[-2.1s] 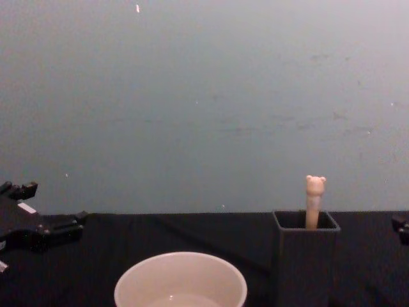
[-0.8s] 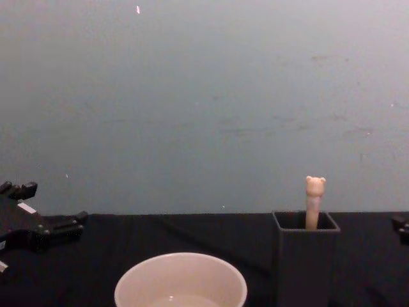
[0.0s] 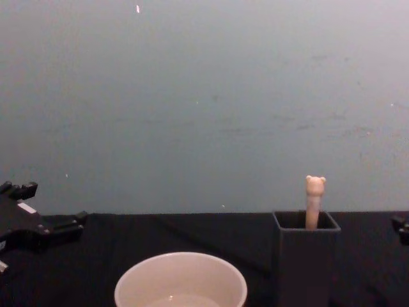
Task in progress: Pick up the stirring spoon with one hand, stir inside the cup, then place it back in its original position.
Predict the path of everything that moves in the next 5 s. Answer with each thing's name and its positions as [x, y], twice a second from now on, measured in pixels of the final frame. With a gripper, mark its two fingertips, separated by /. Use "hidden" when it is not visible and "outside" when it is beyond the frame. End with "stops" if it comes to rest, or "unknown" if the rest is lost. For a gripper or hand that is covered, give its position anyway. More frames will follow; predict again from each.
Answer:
spoon with bear handle: [310, 243] [310, 243] [310, 243] [310, 243] [310, 243] [310, 243] [310, 243] [309, 244] [308, 236] [306, 191] [305, 145]
right gripper: [394, 223]/[408, 206] [386, 205]/[408, 187] [364, 197]/[392, 176] [323, 202]/[351, 179] [298, 205]/[323, 182] [295, 203]/[316, 184] [291, 202]/[309, 185] [293, 200]/[306, 188] [298, 188]/[307, 181] [302, 137]/[312, 130] [306, 87]/[317, 80]

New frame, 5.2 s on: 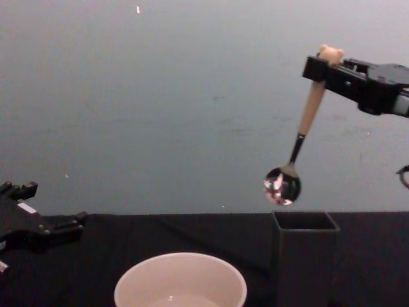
spoon with bear handle: [304, 127] [242, 173] [202, 228] [193, 250] [191, 251] [188, 251] [185, 251] [195, 250] [213, 248] [197, 254] [177, 253]
right gripper: [307, 67]/[319, 59] [239, 113]/[250, 105] [192, 176]/[203, 167] [180, 203]/[190, 195] [178, 204]/[189, 195] [174, 203]/[185, 195] [171, 202]/[182, 194] [181, 201]/[192, 193] [200, 200]/[210, 193] [183, 204]/[194, 196] [164, 202]/[175, 194]

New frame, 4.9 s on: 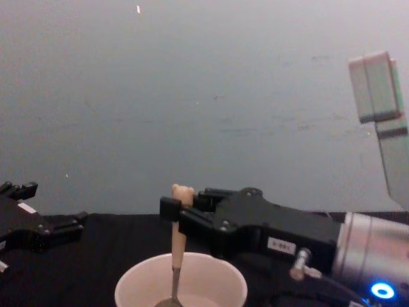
spoon with bear handle: [176, 259] [195, 245] [214, 247] [198, 265] [191, 263] [195, 246] [204, 247] [215, 251] [199, 269] [175, 257] [183, 248]
right gripper: [163, 209]/[174, 200] [183, 196]/[193, 188] [202, 199]/[212, 191] [185, 214]/[196, 205] [177, 212]/[189, 204] [182, 198]/[193, 190] [192, 198]/[203, 191] [202, 201]/[213, 194] [186, 217]/[197, 208] [161, 207]/[172, 198] [169, 198]/[180, 190]

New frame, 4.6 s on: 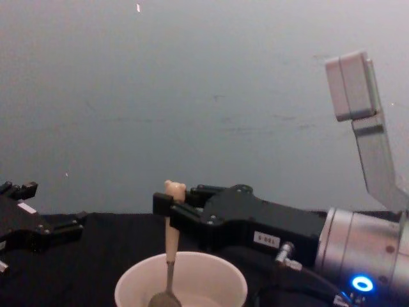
spoon with bear handle: [171, 253] [186, 246] [200, 233] [227, 159] [285, 111] [315, 136] [312, 170] [307, 210] [304, 221] [304, 224] [307, 232]
right gripper: [156, 203]/[167, 195] [172, 197]/[183, 189] [187, 184]/[198, 176] [218, 105]/[230, 97] [282, 55]/[294, 46] [312, 82]/[323, 73] [306, 119]/[316, 111] [298, 160]/[308, 153] [295, 170]/[305, 163] [296, 174]/[306, 167] [293, 177]/[309, 168]

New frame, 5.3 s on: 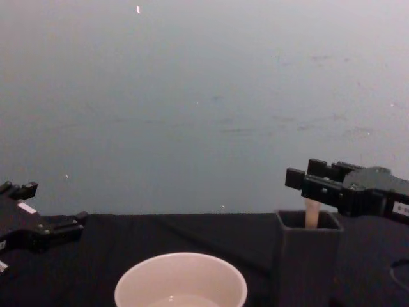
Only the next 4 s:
right gripper: [288, 178]/[311, 168] [284, 180]/[316, 165] [312, 129]/[354, 117] [336, 174]/[384, 162] [349, 217]/[399, 204] stops

